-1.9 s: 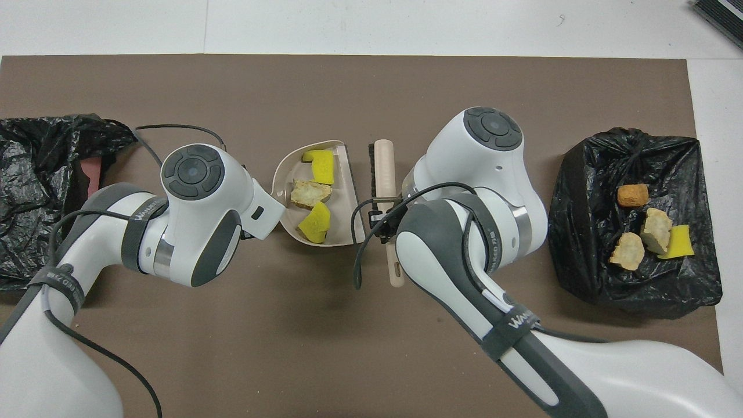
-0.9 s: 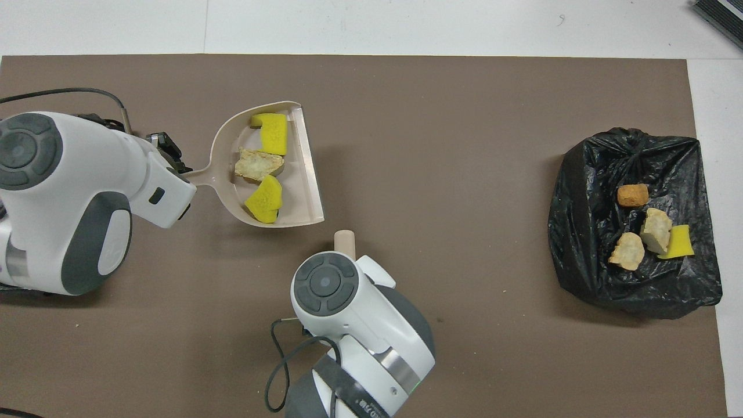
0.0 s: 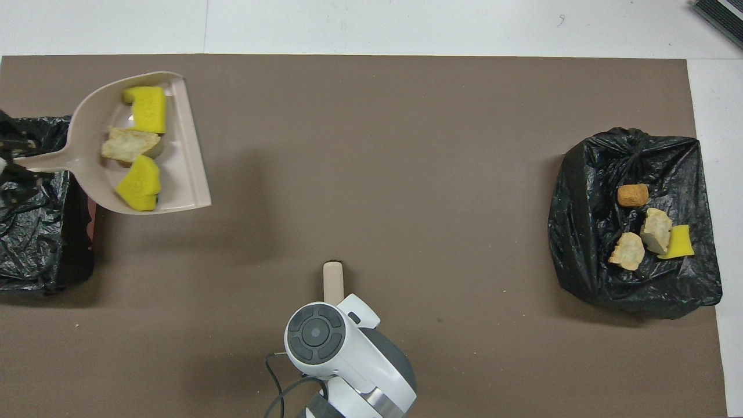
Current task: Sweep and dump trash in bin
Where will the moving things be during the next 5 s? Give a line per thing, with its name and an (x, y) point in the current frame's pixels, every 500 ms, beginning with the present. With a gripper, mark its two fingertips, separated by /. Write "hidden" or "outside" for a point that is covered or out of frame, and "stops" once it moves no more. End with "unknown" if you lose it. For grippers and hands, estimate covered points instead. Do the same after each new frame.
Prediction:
beige dustpan: (116, 146) (14, 154) (5, 171) (2, 180) hidden hidden hidden hidden hidden hidden hidden
yellow sponge piece: (146, 108) (14, 118) hidden hidden hidden hidden (1, 147) stops
pale beige foam chunk: (131, 145) (9, 155) hidden hidden hidden (14, 208) stops
yellow and green sponge piece: (139, 183) (16, 193) hidden hidden hidden hidden hidden hidden (21, 203) stops
robot's left gripper: (43, 174)/(38, 155) outside outside outside outside outside outside outside outside outside outside
robot's right gripper: (342, 359)/(328, 359) (361, 348)/(314, 348) (426, 303)/(371, 305) (534, 232)/(475, 238) (622, 192)/(559, 206) (683, 179)/(617, 185) (708, 180)/(641, 182) (715, 191)/(651, 188) (715, 185)/(651, 182) (706, 180)/(642, 175) (706, 181)/(643, 176)

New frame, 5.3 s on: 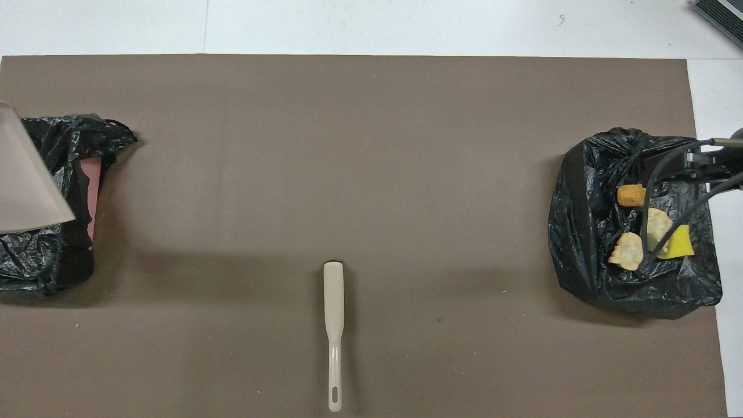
beige dustpan: (7, 176) (110, 161) (216, 143) (298, 146) (326, 153) (332, 156) stops
robot's left gripper: outside (59, 212)/(42, 201) (198, 192)/(181, 186) (305, 189)/(289, 187) (327, 197)/(313, 196) (332, 193)/(309, 191) (319, 173)/(273, 172) (217, 160)/(161, 154) (87, 159)/(22, 153) (34, 175)/outside (18, 193)/outside

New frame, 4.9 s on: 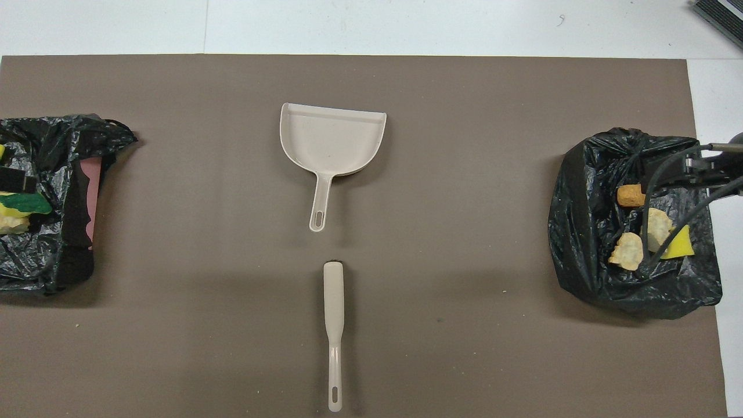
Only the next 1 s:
robot's left gripper: (26, 184)/outside (24, 203)/outside (48, 217)/outside

